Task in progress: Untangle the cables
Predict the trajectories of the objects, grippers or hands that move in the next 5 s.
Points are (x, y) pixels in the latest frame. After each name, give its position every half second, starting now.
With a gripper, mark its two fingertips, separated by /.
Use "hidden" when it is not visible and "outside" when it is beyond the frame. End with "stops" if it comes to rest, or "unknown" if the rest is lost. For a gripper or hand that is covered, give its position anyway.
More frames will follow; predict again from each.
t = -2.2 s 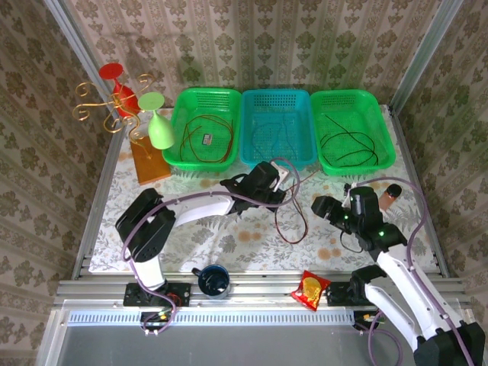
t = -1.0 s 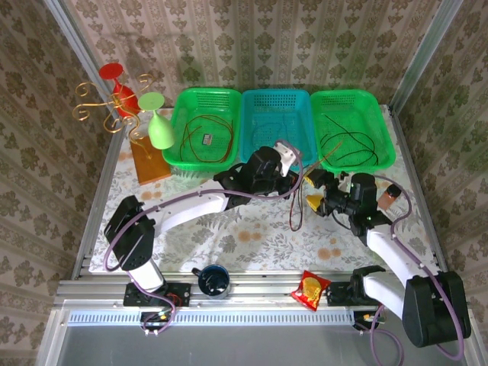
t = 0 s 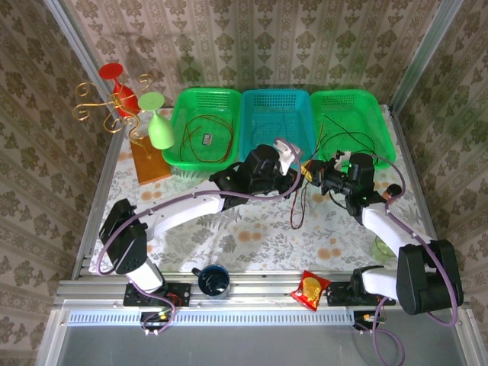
robot's left gripper: (302, 176)/(303, 177) (294, 168)/(307, 175) (295, 153)/(307, 155) (305, 153)/(312, 152) (307, 148)/(314, 148) (308, 152)/(317, 152) (309, 155)/(318, 154) (310, 155)/(317, 154) (312, 153)/(312, 153) (309, 158)/(314, 158) (290, 150)/(297, 149)
robot's right gripper: (301, 166)/(301, 166) (304, 166)/(304, 166) (305, 165)/(305, 166) (305, 167)/(305, 167) (306, 168)/(306, 168) (306, 168)/(306, 168) (306, 168)/(306, 168) (305, 171)/(305, 171) (305, 173)/(305, 173) stops

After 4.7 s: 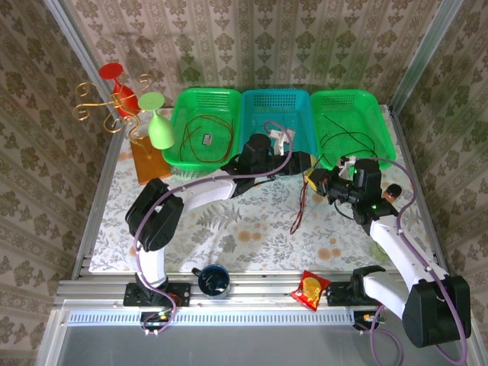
red cable: (301, 192) (300, 190) (299, 188) (300, 189) (292, 172) (277, 163) (261, 158) (246, 153) (228, 156) (209, 162) (191, 168)
black cable: (307, 190) (307, 186) (307, 182) (308, 183) (310, 180) (322, 175) (336, 171) (350, 167) (350, 173) (348, 181) (345, 189)
robot's left gripper: (308, 161)/(314, 160) (288, 150)/(295, 149) (295, 162)/(302, 159) (302, 159)/(302, 159) (289, 146)/(289, 146) (263, 132)/(263, 132) (232, 123)/(232, 123) (194, 122)/(194, 122) (164, 121)/(164, 121) (151, 123)/(151, 123) (112, 133)/(112, 133)
robot's right gripper: (305, 175)/(305, 175) (305, 173)/(305, 174) (302, 167)/(302, 167) (301, 168)/(301, 168) (314, 169)/(314, 169) (355, 159)/(355, 159) (380, 160)/(381, 160) (399, 159)/(400, 159) (396, 161)/(396, 162) (400, 165)/(401, 165) (414, 174)/(414, 174)

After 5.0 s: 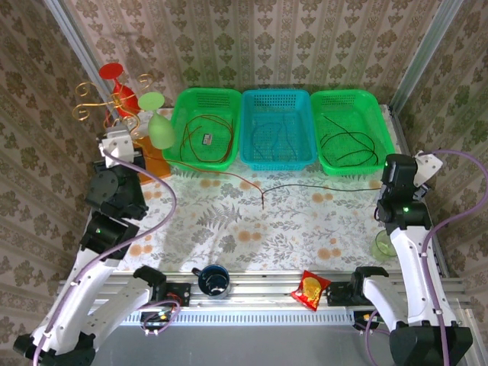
red cable: (191, 168) (151, 185) (145, 165) (174, 154) (193, 109) (195, 85) (194, 84) (199, 83) (207, 110) (211, 132) (210, 139)
black cable: (345, 189) (353, 211) (357, 206) (352, 191) (348, 179) (355, 162) (361, 151) (361, 150) (362, 149) (364, 148) (366, 146)
robot's left gripper: (112, 133)/(112, 133) (86, 151)/(86, 151) (115, 143)/(115, 143) (157, 107)/(157, 107) (176, 53)/(176, 53) (181, 15)/(181, 15) (182, 12)/(182, 12) outside (197, 62)/(197, 62) (209, 123)/(209, 123) (211, 137)/(215, 138)
robot's right gripper: (414, 174)/(414, 174) (422, 177)/(423, 178) (400, 166)/(401, 167) (387, 148)/(388, 149) (387, 133)/(387, 133) (391, 115)/(391, 115) (396, 106)/(396, 106) (395, 104)/(396, 105) stops

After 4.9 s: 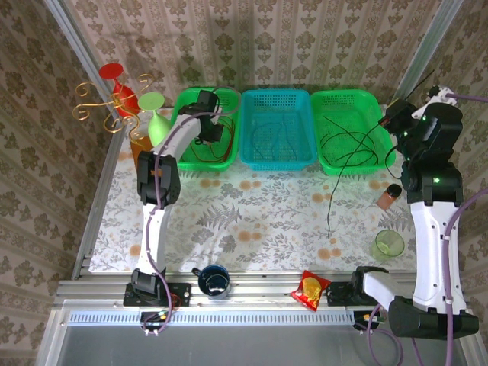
black cable: (365, 147) (370, 140) (381, 95) (377, 76) (368, 93) (360, 126) (355, 143) (353, 148) stops
robot's left gripper: (212, 137)/(212, 137) (201, 127)/(223, 132) (202, 98)/(226, 106) (223, 110)/(248, 121) (229, 131)/(254, 141) (236, 146)/(260, 155) (251, 157)/(276, 167) (252, 158)/(277, 168) (251, 158)/(277, 168) (216, 154)/(243, 159) (179, 160)/(207, 161)
robot's right gripper: (397, 102)/(398, 103) (402, 96)/(402, 96) (411, 57)/(411, 57) (419, 17)/(419, 17) (421, 1)/(421, 2) (370, 89)/(371, 89) (370, 120)/(371, 121) (356, 145)/(358, 146) (357, 121)/(382, 131) (352, 134)/(381, 142) (334, 175)/(362, 177)

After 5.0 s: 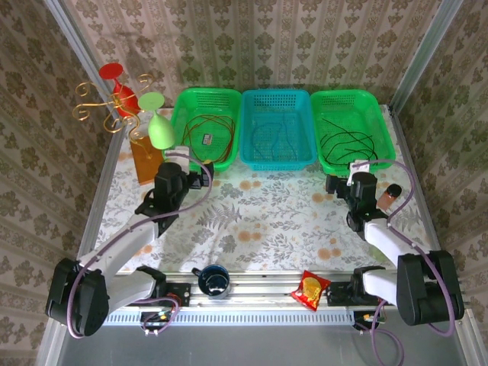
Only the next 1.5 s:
robot's left gripper: (178, 160)/(207, 161) (159, 165)/(189, 168) (150, 176)/(177, 179) (146, 173)/(173, 173)
robot's right gripper: (334, 174)/(362, 177) (329, 179)/(356, 181) (327, 168)/(353, 169) (327, 169)/(353, 170)

